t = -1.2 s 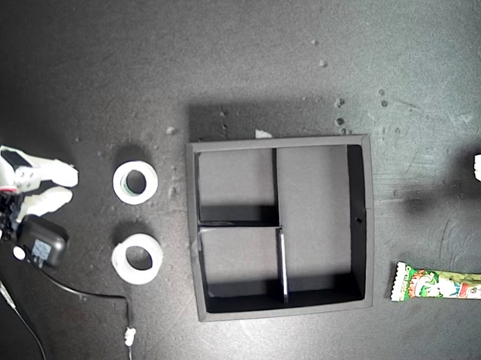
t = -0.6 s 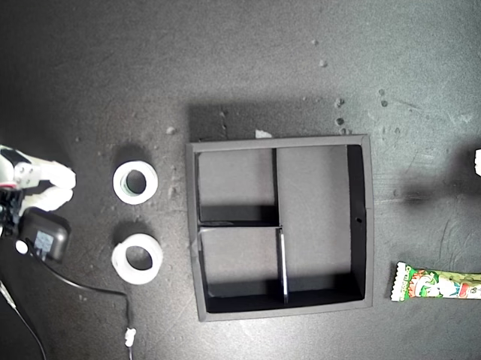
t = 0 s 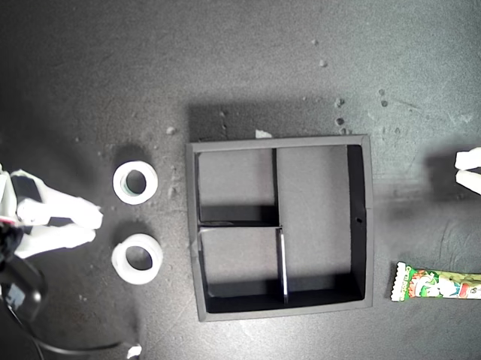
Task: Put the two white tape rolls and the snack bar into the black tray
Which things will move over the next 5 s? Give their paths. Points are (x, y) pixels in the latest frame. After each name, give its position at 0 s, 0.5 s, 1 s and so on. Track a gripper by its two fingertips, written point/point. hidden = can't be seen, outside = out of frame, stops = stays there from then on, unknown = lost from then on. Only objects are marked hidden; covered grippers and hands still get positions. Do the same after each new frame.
small white tape roll: (135, 182) (135, 182) (135, 182) (136, 182) (135, 182) (125, 187) (207, 265) (246, 275) (250, 261) stops
left gripper: (101, 220)/(95, 235) (128, 207)/(107, 235) (140, 216)/(109, 241) (140, 184)/(119, 205) (141, 182)/(123, 199) (129, 186)/(116, 194) (210, 265)/(195, 272) (249, 274)/(235, 283) (271, 265)/(240, 275) (214, 285)/(180, 302) (97, 310)/(76, 339)
right gripper: (456, 162)/(457, 176) (450, 182)/(449, 195) (451, 167)/(449, 181) (449, 203)/(449, 219) (449, 177)/(449, 211) (462, 123)/(448, 193) (446, 223)/(454, 282) (429, 275)/(447, 334) (429, 271)/(448, 334) (437, 270)/(453, 319) (448, 280)/(460, 303)

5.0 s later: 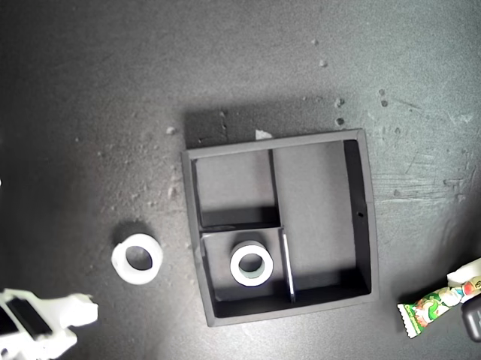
large white tape roll: (138, 259) (138, 259) (138, 259) (136, 256) (114, 253) (172, 229) (252, 200) (240, 202) (228, 205) stops
green wrapped snack bar: (461, 292) (464, 282) (461, 288) (430, 278) (375, 226) (347, 211) (327, 208) (321, 207) (316, 206) stops
black divided tray: (283, 227) (283, 227) (283, 227) (283, 227) (283, 227) (283, 227) (283, 227) (279, 227) (274, 227) stops
left gripper: (97, 310)/(76, 339) (107, 280)/(90, 311) (127, 262)/(112, 290) (135, 253)/(123, 273) (116, 249)/(106, 264) (173, 226)/(161, 238) (250, 197)/(235, 206) (218, 178)/(198, 201) (187, 158)/(161, 197) (79, 170)/(69, 203) (88, 197)/(84, 209)
right gripper: (448, 280)/(460, 303) (454, 265)/(463, 290) (442, 278)/(453, 296) (396, 286)/(412, 298) (342, 237)/(357, 248) (331, 194)/(345, 229) (331, 157)/(343, 221) outside outside outside (464, 168)/(464, 180)

